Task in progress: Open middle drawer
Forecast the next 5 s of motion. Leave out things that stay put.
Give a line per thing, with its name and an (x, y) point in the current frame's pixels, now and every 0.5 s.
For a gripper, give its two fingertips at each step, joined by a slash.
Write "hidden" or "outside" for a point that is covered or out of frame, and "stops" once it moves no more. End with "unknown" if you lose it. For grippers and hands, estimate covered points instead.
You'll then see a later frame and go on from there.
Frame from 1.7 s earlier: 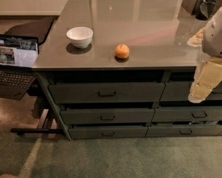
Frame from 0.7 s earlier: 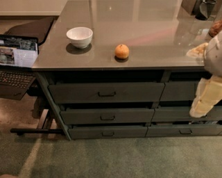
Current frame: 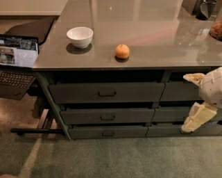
gripper: (184, 77)/(184, 130) (173, 88)/(170, 132) (161, 96)/(156, 135) (152, 102)/(148, 139) (149, 104)/(144, 141) (147, 105)/(142, 140) (142, 105)/(136, 138) (136, 105)/(129, 136) (132, 105)/(124, 134) (129, 104)/(120, 131) (127, 104)/(117, 129)

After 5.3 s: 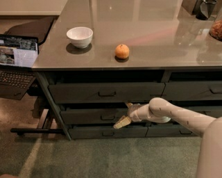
dark gray drawer with handle: (108, 116) (108, 116) (108, 116) (108, 116) (108, 116) (108, 116) (108, 116) (107, 119) stops
gripper: (126, 103)/(115, 127) (125, 104)/(115, 126) (125, 105)/(116, 126) (125, 106)/(117, 125) (125, 106)/(118, 125) (125, 107)/(118, 124) (125, 107)/(120, 123) (124, 113)/(121, 122) (123, 115)/(122, 122) (129, 114)/(124, 132) (133, 114)/(126, 138)

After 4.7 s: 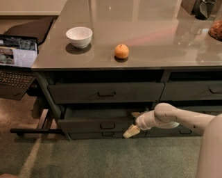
dark gray drawer with handle: (107, 121) (107, 121) (107, 122) (107, 124) (107, 127) (107, 126) (107, 125) (107, 125) (107, 125) stops
gripper: (132, 113)/(125, 136) (133, 115)/(126, 138) (133, 118)/(127, 138) (132, 123)/(129, 136) (131, 128)/(130, 134) (131, 125)/(129, 136) (132, 121)/(128, 139) (134, 119)/(129, 144) (137, 120)/(131, 150) (138, 123)/(132, 153) (139, 126)/(134, 148)

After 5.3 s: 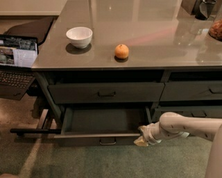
dark gray drawer with handle: (107, 128) (107, 130) (107, 130) (107, 132) (108, 133) (108, 133) (108, 133) (108, 133) (108, 133) (108, 134) (108, 135)
gripper: (139, 128)/(135, 143) (137, 131)/(135, 142) (136, 135)/(135, 141) (136, 138)/(136, 147) (136, 141)/(136, 154) (140, 132)/(138, 161) (142, 130)/(138, 164) (141, 132)/(138, 164) (139, 136)/(138, 159) (138, 140)/(137, 155) (138, 143)/(138, 156)

